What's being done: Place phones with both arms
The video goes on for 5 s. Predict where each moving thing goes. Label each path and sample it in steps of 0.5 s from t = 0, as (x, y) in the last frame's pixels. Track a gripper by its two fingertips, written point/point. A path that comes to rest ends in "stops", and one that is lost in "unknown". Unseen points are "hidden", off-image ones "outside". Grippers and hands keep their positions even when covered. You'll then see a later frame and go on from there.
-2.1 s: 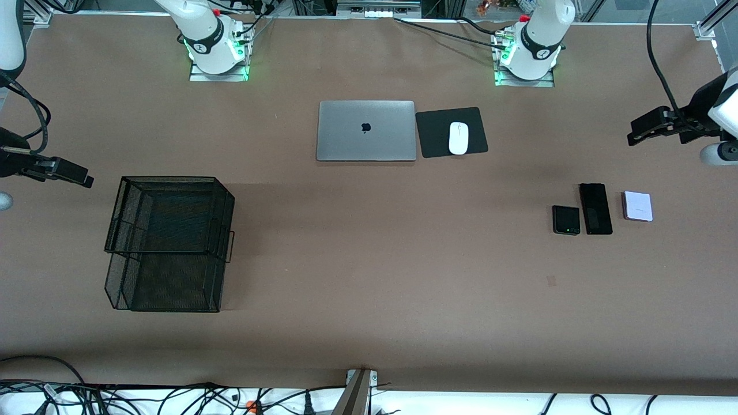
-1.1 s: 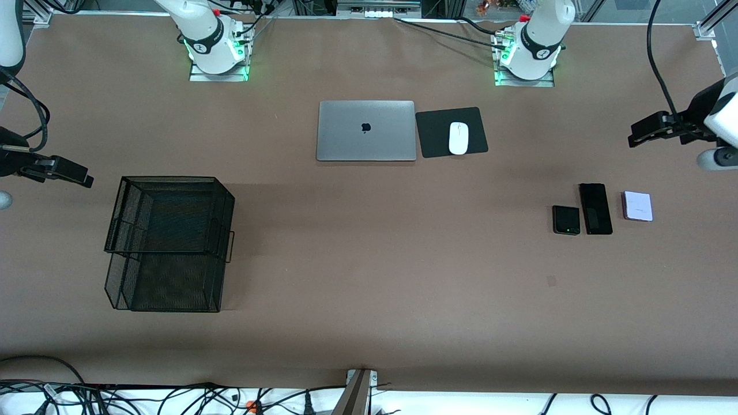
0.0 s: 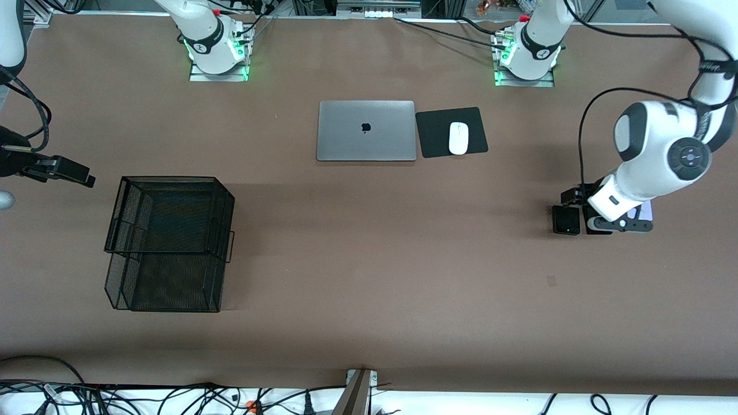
small square black phone: (566, 220) (566, 220) (566, 220) (566, 220) (567, 221) (559, 223) (530, 228) (472, 228) hidden hidden hidden
robot's left gripper: (565, 205)/(598, 207) (552, 216)/(583, 218) (550, 219)/(580, 223) (548, 222)/(577, 226) (552, 224)/(578, 227) (560, 226)/(586, 228) (523, 235)/(549, 235) (435, 233)/(460, 232) (370, 222)/(395, 221) (347, 214)/(372, 215) (344, 213)/(373, 213)

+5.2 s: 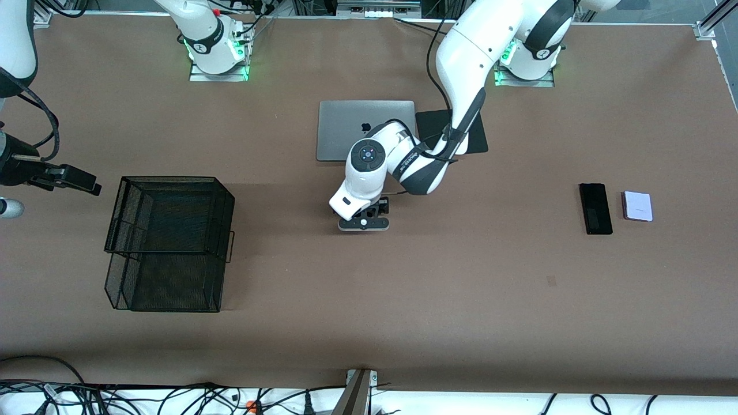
robot's left gripper: (344, 215)/(373, 214) (403, 224)/(435, 221) (503, 220)/(537, 222) (564, 224)/(597, 225) (584, 215)/(615, 214) (590, 213)/(621, 211) (585, 215)/(615, 212) (579, 211)/(608, 209) stops
robot's right gripper: (55, 187)/(97, 191) (76, 188)/(118, 191) (206, 200)/(247, 198) (296, 207)/(330, 205) (327, 209)/(359, 207) (338, 211)/(369, 209) (341, 211)/(370, 209) (342, 209)/(371, 208) (344, 210)/(373, 208) (344, 212)/(373, 209) (343, 217)/(367, 215)

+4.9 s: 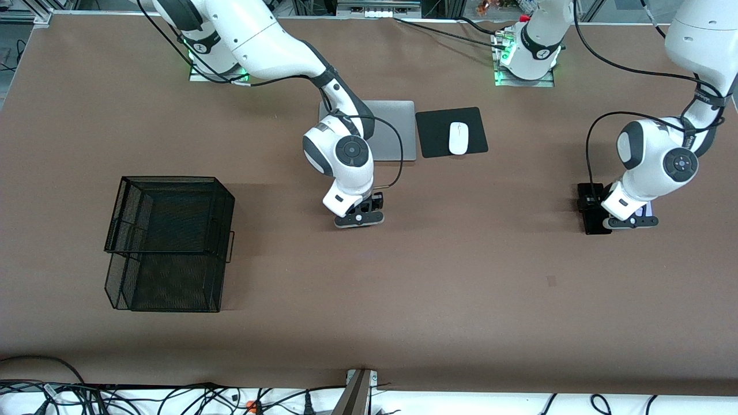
small square black phone: hidden hidden hidden (131, 213) (137, 212) (142, 212) stops
long black smartphone: (595, 209) (586, 217) (534, 228) (459, 227) (404, 220) (367, 215) stops
robot's left gripper: (581, 209)/(605, 208) (582, 216)/(606, 214) (524, 232)/(548, 231) (436, 230)/(461, 228) (373, 217)/(397, 216) (354, 214)/(378, 214) (351, 216)/(378, 215) (380, 225)/(411, 220) (459, 222)/(492, 221) (552, 219)/(587, 224) (615, 214)/(649, 220)
robot's right gripper: (345, 215)/(369, 213) (261, 225)/(294, 227) (112, 212)/(148, 213) (119, 211)/(150, 213) (127, 208)/(155, 211) (130, 206)/(158, 209) (130, 206)/(159, 210) (109, 210)/(147, 214) (164, 203)/(203, 203) (294, 211)/(328, 206) (335, 217)/(366, 215)

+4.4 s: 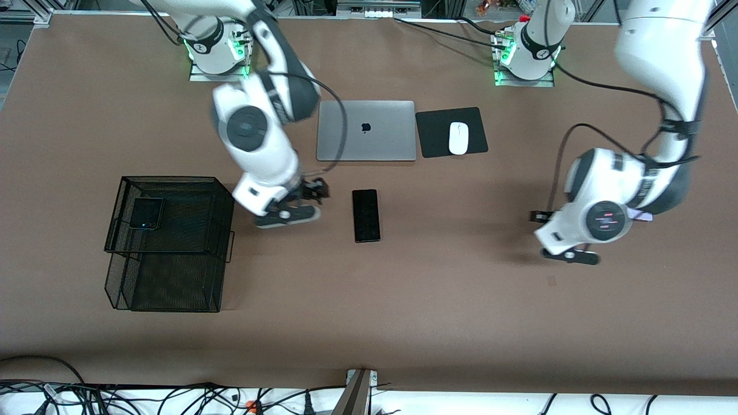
long black smartphone: (366, 216) (366, 216) (366, 216) (366, 216) (366, 216) (366, 216) (343, 219) (276, 226) (178, 220) (169, 213) (173, 208)
lilac folded phone: (638, 206) (638, 206) (638, 206) (638, 206) (638, 206) (638, 206) (639, 207) (641, 207) (642, 216) (570, 227) (511, 236)
robot's left gripper: (540, 218)/(574, 222) (611, 216)/(645, 221) (622, 202)/(654, 208) (629, 201)/(659, 204) (622, 206)/(651, 208) (622, 207)/(651, 209) (622, 208)/(651, 209) (625, 209)/(650, 210) (626, 217)/(650, 217) (561, 237)/(587, 236) (476, 238)/(502, 236)
robot's right gripper: (282, 208)/(318, 202) (333, 217)/(364, 215) (341, 215)/(371, 213) (348, 217)/(377, 215) (349, 216)/(378, 214) (349, 215)/(378, 213) (352, 218)/(376, 217) (269, 223)/(300, 225) (152, 213)/(186, 214) (152, 207)/(182, 210) (161, 203)/(189, 205)

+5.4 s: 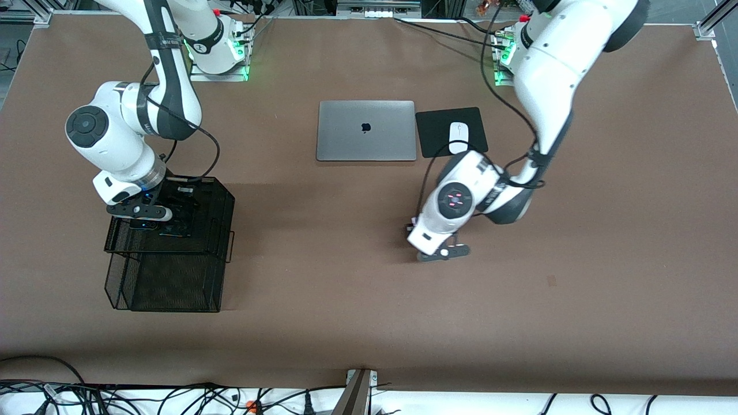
lilac folded phone: hidden hidden hidden hidden (375, 219) (375, 219) (375, 219) (375, 219) (375, 219) (365, 221) (343, 227)
robot's left gripper: (414, 234)/(440, 230) (371, 229)/(396, 226) (360, 221)/(385, 218) (362, 227)/(391, 223) (401, 238)/(433, 229) (486, 246)/(522, 237) (603, 222)/(645, 213) (613, 197)/(657, 189) (619, 162)/(668, 162) (645, 167)/(693, 165) (638, 170)/(684, 169)
robot's right gripper: (169, 204)/(196, 206) (170, 208)/(197, 210) (165, 209)/(199, 212) (163, 205)/(200, 208) (208, 195)/(247, 199) (331, 209)/(365, 209) (353, 222)/(384, 220) (356, 220)/(386, 217) (359, 223)/(389, 219) stops

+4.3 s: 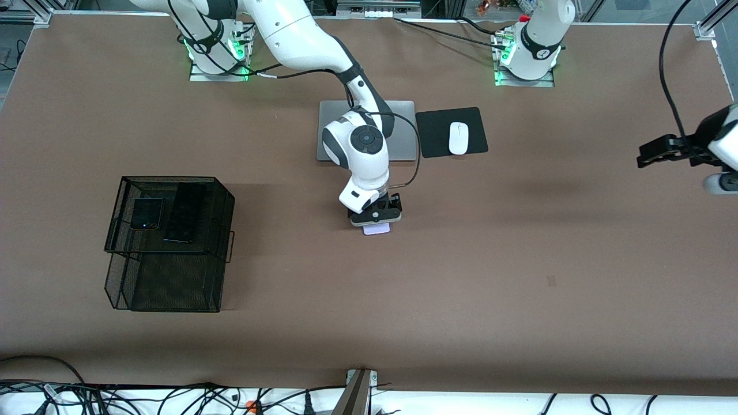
lilac folded phone: (375, 219) (353, 224) (331, 230) (309, 235) (184, 255) (157, 275) (159, 282) (164, 284) stops
robot's left gripper: (639, 162)/(687, 160) (639, 170)/(685, 169) (630, 173)/(680, 172) (634, 180)/(687, 178) (649, 184)/(705, 177) (656, 184)/(713, 176) (646, 183)/(699, 177) (640, 163)/(687, 161) (629, 151)/(676, 152) (643, 151)/(691, 152) (653, 150)/(703, 150)
robot's right gripper: (360, 221)/(390, 218) (364, 222)/(392, 218) (365, 224)/(390, 220) (297, 234)/(329, 235) (157, 252)/(194, 250) (131, 280)/(165, 277) (144, 280)/(174, 279) (147, 279)/(179, 279) (138, 279)/(172, 278) (113, 240)/(148, 238) (64, 190)/(108, 186)

